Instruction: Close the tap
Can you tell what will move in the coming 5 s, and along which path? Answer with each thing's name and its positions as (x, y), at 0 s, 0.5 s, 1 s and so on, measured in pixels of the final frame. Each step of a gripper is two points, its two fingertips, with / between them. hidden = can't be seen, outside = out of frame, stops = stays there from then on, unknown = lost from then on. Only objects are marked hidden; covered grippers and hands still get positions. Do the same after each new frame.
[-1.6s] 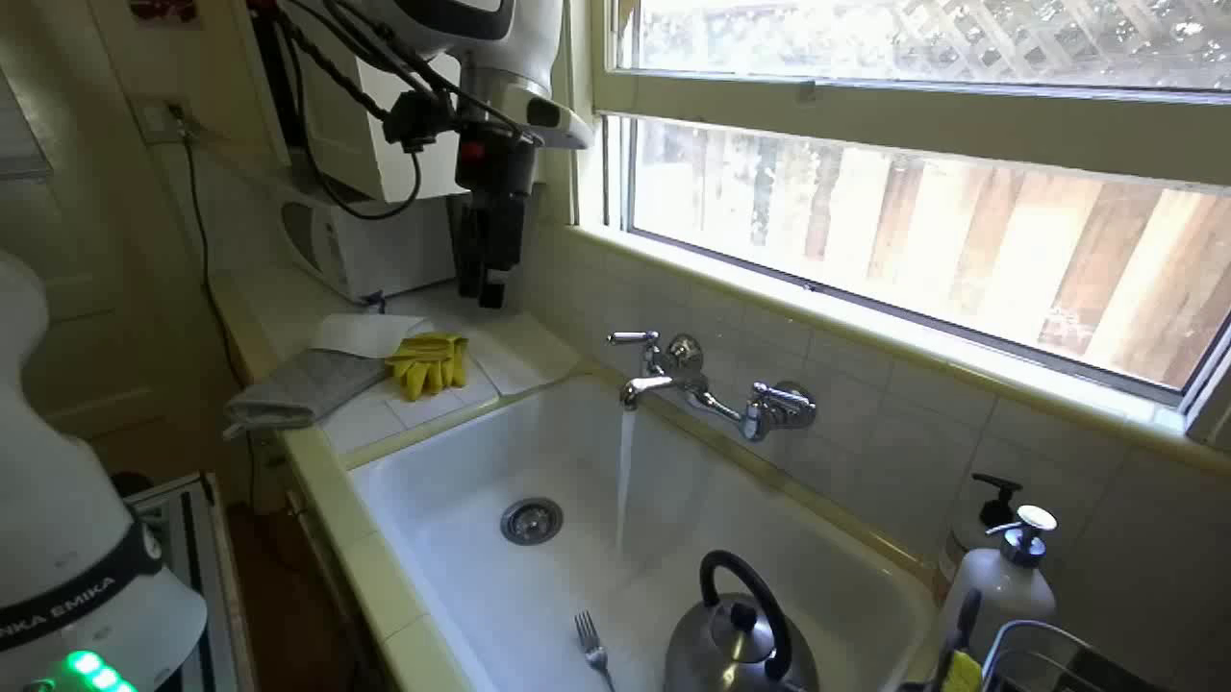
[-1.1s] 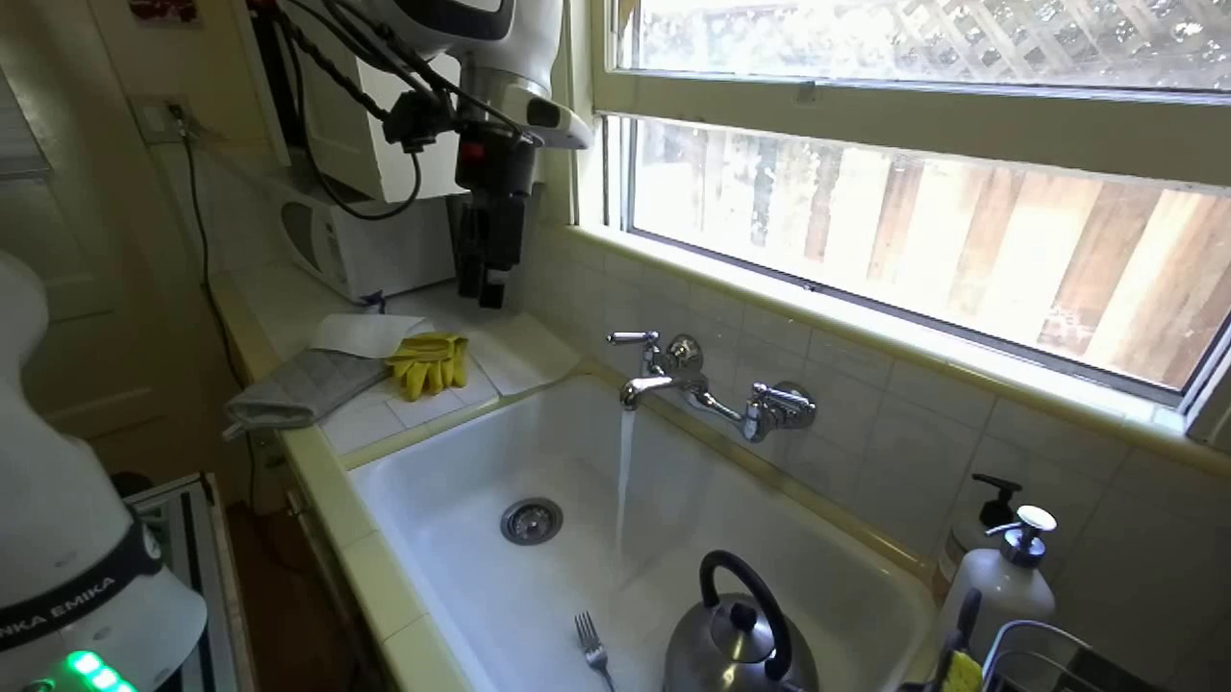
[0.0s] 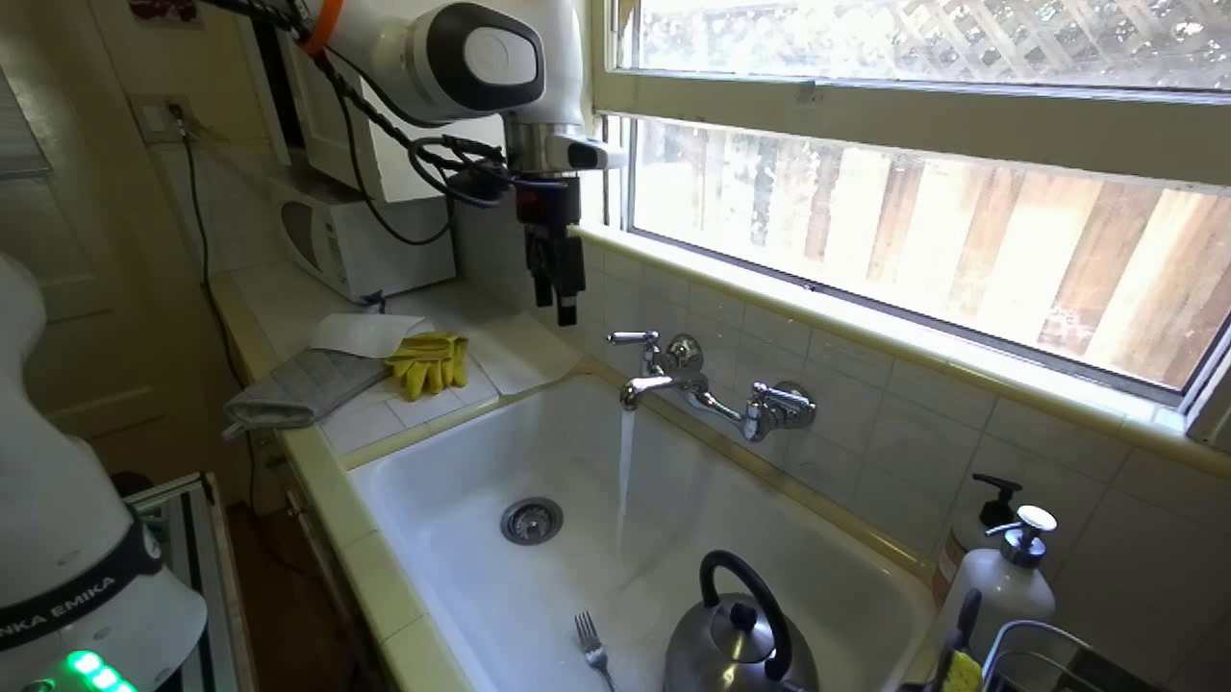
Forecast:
gripper: (567, 325)/(545, 309) (582, 339)/(561, 319) (587, 337)/(566, 317) (619, 352)/(601, 326) (633, 350)/(615, 323) (634, 351)/(617, 325) (632, 350)/(623, 336) stops

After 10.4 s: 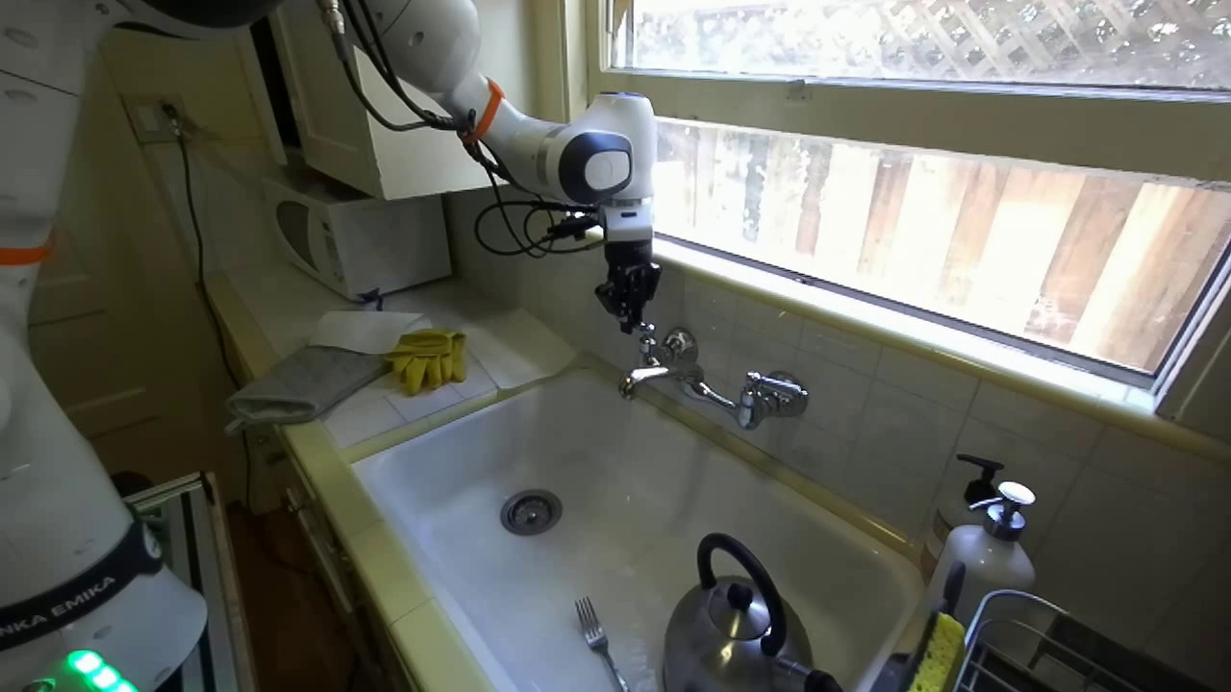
gripper: (628, 333)/(636, 329) (628, 333)/(638, 329) (629, 333)/(639, 329) (630, 332)/(640, 329) (630, 332)/(641, 329) (626, 328)/(653, 319) (618, 325)/(661, 310) (618, 318)/(661, 302) (609, 303)/(647, 285) (618, 308)/(640, 287) (642, 309)/(637, 285)

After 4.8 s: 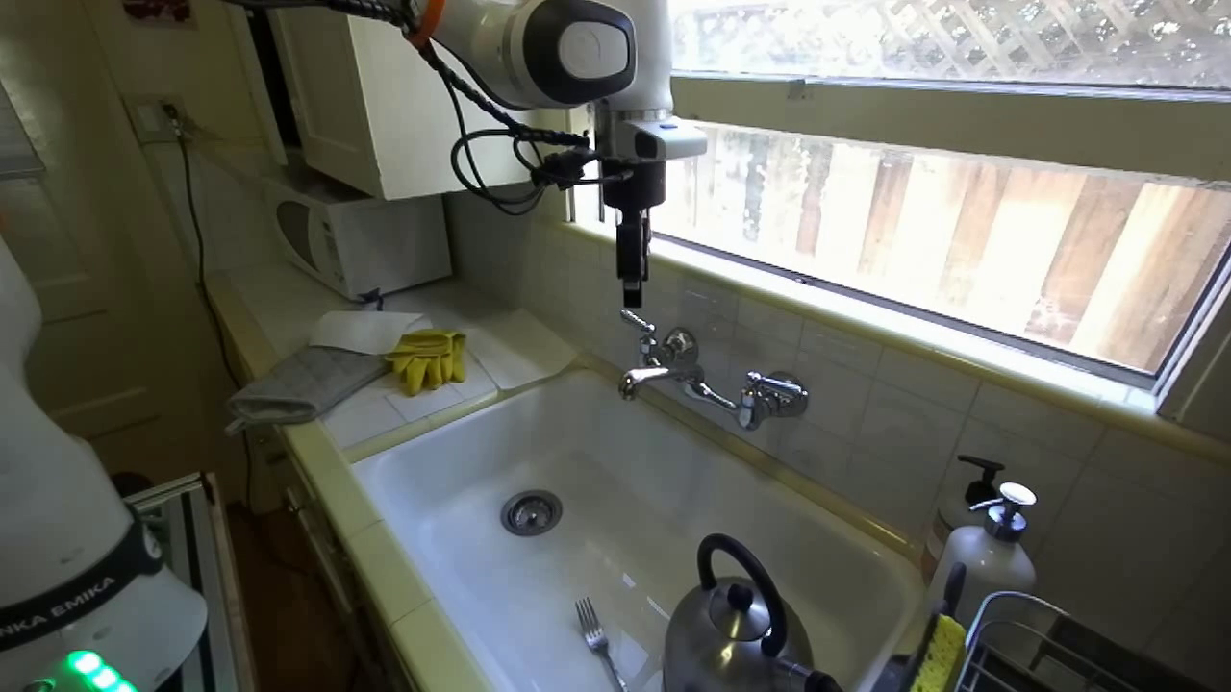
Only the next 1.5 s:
gripper: (634, 308)/(640, 284) (649, 315)/(628, 291) (658, 324)/(624, 304) (657, 330)/(622, 309)

